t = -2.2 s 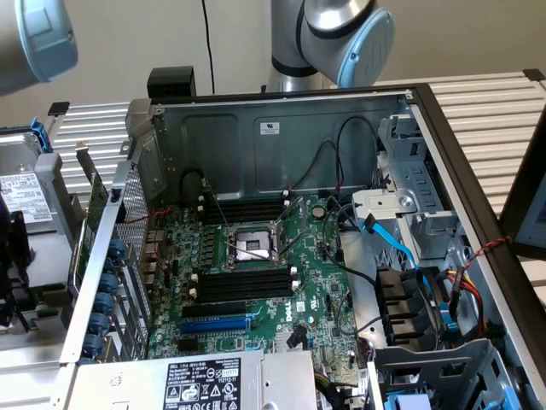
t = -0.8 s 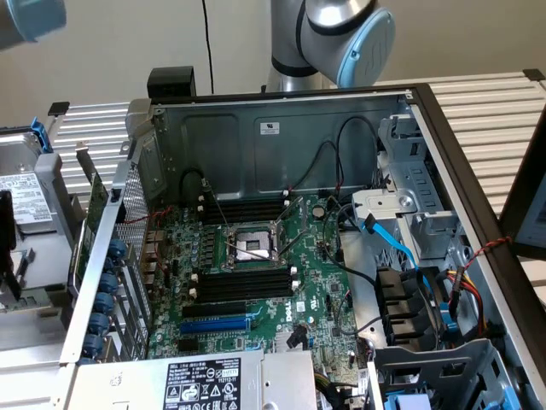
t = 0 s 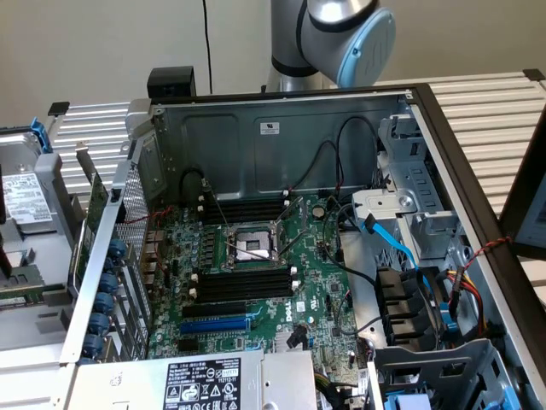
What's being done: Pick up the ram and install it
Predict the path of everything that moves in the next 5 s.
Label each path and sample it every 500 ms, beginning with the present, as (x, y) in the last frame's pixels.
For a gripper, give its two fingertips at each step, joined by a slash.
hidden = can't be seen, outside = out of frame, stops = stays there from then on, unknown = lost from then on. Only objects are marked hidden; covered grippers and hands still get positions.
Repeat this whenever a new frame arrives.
green RAM stick: (0, 279) (0, 267) (0, 253) (0, 239) (0, 222) (2, 204) (13, 193) (33, 190) (54, 188) (77, 183) (100, 179)
black robot gripper: (7, 277)/(9, 272) (6, 265)/(7, 259) (6, 251)/(7, 246) (7, 237)/(9, 232) (9, 220)/(11, 215) (17, 203)/(19, 198) (33, 191)/(35, 186) (54, 188)/(56, 183) (76, 184)/(77, 179) (97, 179)/(98, 174) (119, 175)/(120, 170)

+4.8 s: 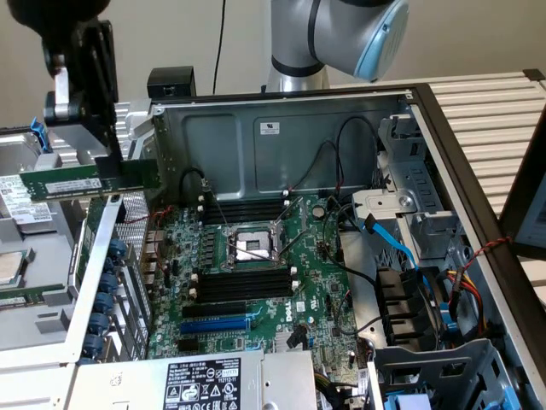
green RAM stick: (90, 180) (113, 178) (135, 176) (159, 175) (181, 174) (202, 172) (219, 169) (231, 164) (238, 163) (243, 162) (245, 161)
black robot gripper: (110, 176)/(111, 171) (134, 174)/(134, 169) (157, 172)/(158, 167) (180, 171)/(181, 166) (203, 171)/(204, 166) (224, 169)/(224, 164) (240, 165)/(240, 160) (251, 161)/(251, 156) (258, 159)/(258, 154) (263, 158)/(263, 153) (266, 157)/(266, 152)

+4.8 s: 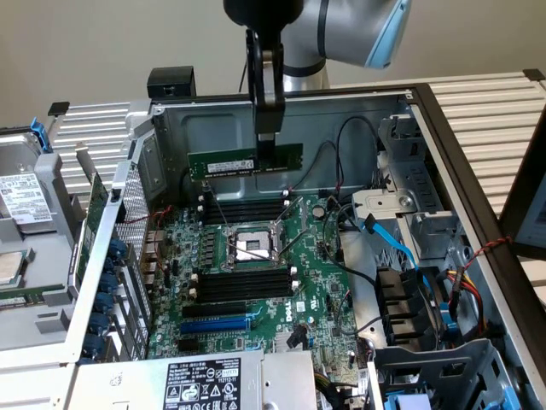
green RAM stick: (246, 161) (245, 160) (244, 163) (243, 167) (243, 168) (242, 168) (241, 171) (240, 176) (240, 182) (240, 189) (240, 196)
black robot gripper: (266, 158)/(266, 153) (265, 157)/(265, 151) (264, 159)/(264, 154) (262, 164)/(262, 159) (262, 165)/(262, 159) (261, 166)/(261, 161) (260, 167)/(260, 162) (259, 173)/(259, 168) (258, 179)/(258, 173) (258, 185)/(258, 180) (258, 193)/(258, 188)

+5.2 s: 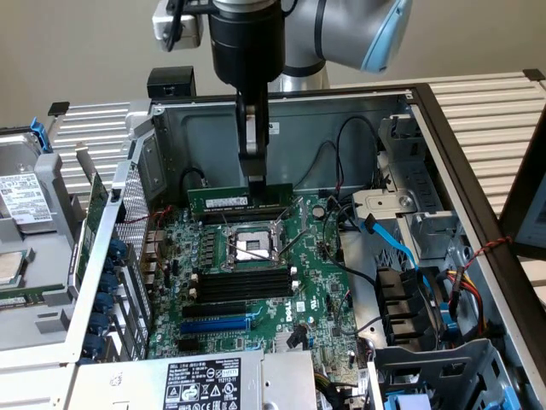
green RAM stick: (241, 199) (241, 204) (241, 212) (242, 222) (242, 232) (243, 241) (243, 246) (243, 247) (242, 249) stops
black robot gripper: (258, 196)/(258, 190) (258, 201)/(258, 196) (258, 209)/(258, 204) (258, 219)/(258, 214) (258, 230)/(258, 225) (259, 238)/(259, 233) (259, 244)/(259, 239) (259, 245)/(259, 240) (258, 246)/(258, 241) (259, 248)/(259, 243) (260, 251)/(260, 246)

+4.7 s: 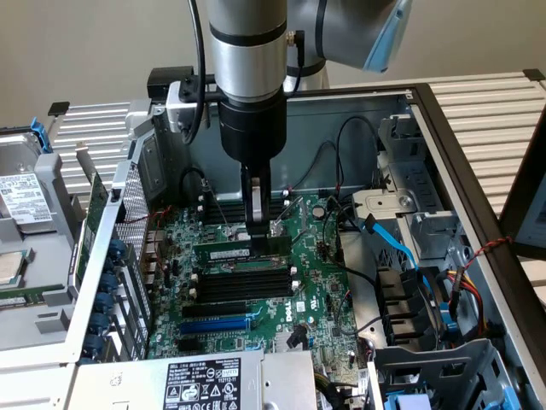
green RAM stick: (243, 250) (244, 254) (244, 257) (244, 260) (244, 262) (244, 265) (245, 269) (244, 271) stops
black robot gripper: (259, 249)/(259, 243) (260, 252)/(260, 247) (260, 256)/(260, 250) (260, 258)/(260, 253) (260, 260)/(260, 255) (260, 264)/(260, 258) (260, 267)/(260, 262) (259, 270)/(259, 265) stops

